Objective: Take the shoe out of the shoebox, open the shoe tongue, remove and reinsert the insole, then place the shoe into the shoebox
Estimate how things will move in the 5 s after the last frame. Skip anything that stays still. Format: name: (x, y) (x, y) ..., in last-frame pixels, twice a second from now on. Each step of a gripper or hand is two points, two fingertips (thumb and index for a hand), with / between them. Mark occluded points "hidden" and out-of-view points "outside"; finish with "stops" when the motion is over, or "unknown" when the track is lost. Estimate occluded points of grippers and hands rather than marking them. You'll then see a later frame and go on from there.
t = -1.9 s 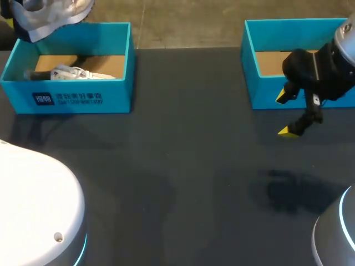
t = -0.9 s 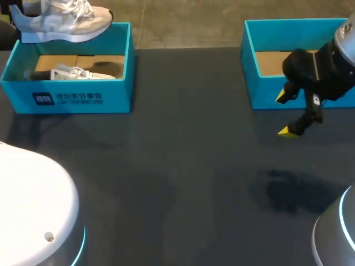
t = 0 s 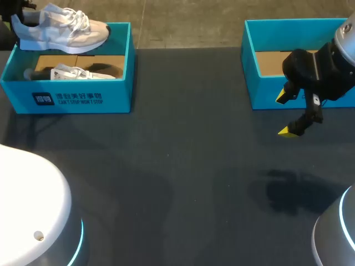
white and beige sneaker: (60, 31) (61, 32) (65, 37) (69, 42) (74, 48) (77, 53) (81, 56) stops
robot's left gripper: (16, 28)/(11, 27) (18, 29)/(13, 28) (26, 35)/(21, 34) (29, 39)/(25, 38) (34, 45)/(29, 45) (37, 52)/(33, 52) (43, 56)/(38, 55) (46, 58)/(41, 57) (51, 57)/(36, 55) (52, 48)/(28, 46) (44, 39)/(19, 39)

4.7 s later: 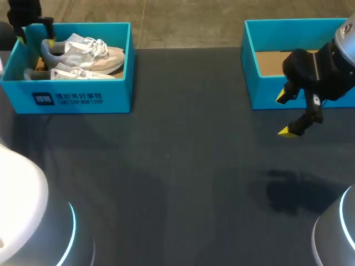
robot's left gripper: (50, 45)/(26, 43) (40, 40)/(14, 40) (37, 49)/(11, 49) (37, 50)/(11, 50) (37, 62)/(18, 61) (37, 69)/(19, 68) (37, 77)/(20, 76) (37, 80)/(21, 79) (39, 86)/(24, 86) (32, 89)/(26, 89) (30, 84)/(26, 84)

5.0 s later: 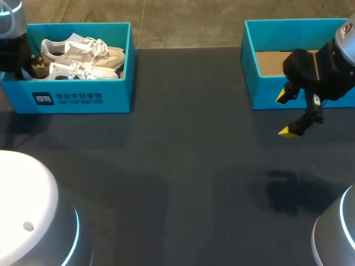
white sneaker with black logo: (69, 77) (66, 68) (61, 55) (57, 46) (55, 43) (57, 46) (63, 57) (85, 75) (120, 89) (144, 113) (165, 140)
hand on the left: outside outside outside outside outside outside outside (95, 12)/(89, 18) outside outside (133, 8)/(128, 14)
robot's left gripper: (30, 84)/(26, 84) (26, 75)/(22, 74) (19, 56)/(14, 55) (13, 45)/(9, 44) (12, 44)/(7, 44) (12, 46)/(8, 45) (16, 58)/(11, 57) (34, 74)/(29, 73) (65, 88)/(59, 87) (99, 106)/(93, 105) (118, 134)/(113, 133)

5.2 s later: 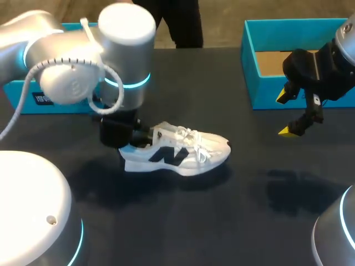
white sneaker with black logo: (174, 151) (176, 165) (176, 172) (176, 173) (178, 175) (188, 179) stops
hand on the left: (133, 8)/(128, 14) (158, 18)/(154, 27) (168, 55)/(167, 66) (168, 108)/(170, 122) (170, 151)/(174, 167) (181, 152)/(186, 168) (187, 65)/(185, 76) outside outside outside outside
hand on the right: outside (235, 22)/(239, 28) (233, 21)/(235, 28) (230, 18)/(229, 28) (227, 17)/(225, 27) (228, 19)/(229, 29) (250, 19)/(253, 25) (253, 12)/(257, 17) (239, 6)/(242, 11) (217, 17)/(220, 23) (195, 27)/(198, 35)
robot's left gripper: (121, 145)/(116, 144) (125, 162)/(120, 161) (128, 170)/(120, 168) (144, 162)/(114, 161) (133, 152)/(101, 154) (110, 147)/(77, 156) (86, 150)/(55, 164) (85, 149)/(54, 163) (91, 142)/(64, 162) (89, 128)/(70, 151) (85, 135)/(73, 159)

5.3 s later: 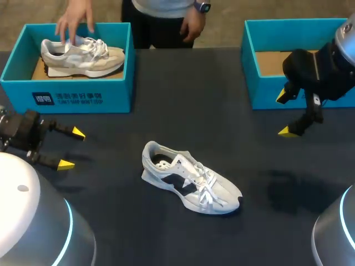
hand on the left: (92, 32)/(73, 45) (67, 16)/(57, 30) outside outside outside outside outside outside outside outside outside
hand on the right: (181, 34)/(185, 42) (137, 29)/(141, 39) (116, 28)/(121, 37) (112, 29)/(116, 38) outside outside outside outside outside outside outside
robot's left gripper: (84, 139)/(74, 164) (81, 144)/(74, 169) (81, 144)/(74, 169) (81, 144)/(74, 169) (83, 149)/(77, 174) (83, 149)/(77, 173) (99, 145)/(91, 170) (117, 141)/(106, 164) (123, 135)/(111, 158) (123, 135)/(111, 158) (135, 144)/(123, 167)

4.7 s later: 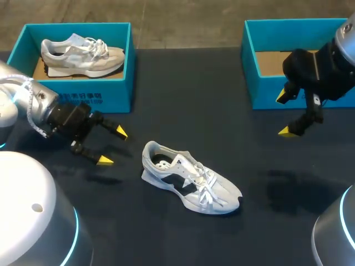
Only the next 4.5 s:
white sneaker with black logo: (190, 180) (190, 180) (190, 180) (190, 180) (190, 180) (190, 179) (190, 179) (188, 175) (181, 168) (173, 163)
robot's left gripper: (125, 139)/(112, 162) (139, 147)/(127, 170) (144, 144)/(131, 167) (151, 146)/(137, 167) (159, 151)/(144, 172) (164, 155)/(149, 175) (167, 158)/(152, 178) (165, 157)/(152, 175) (153, 153)/(145, 172) (144, 149)/(140, 170)

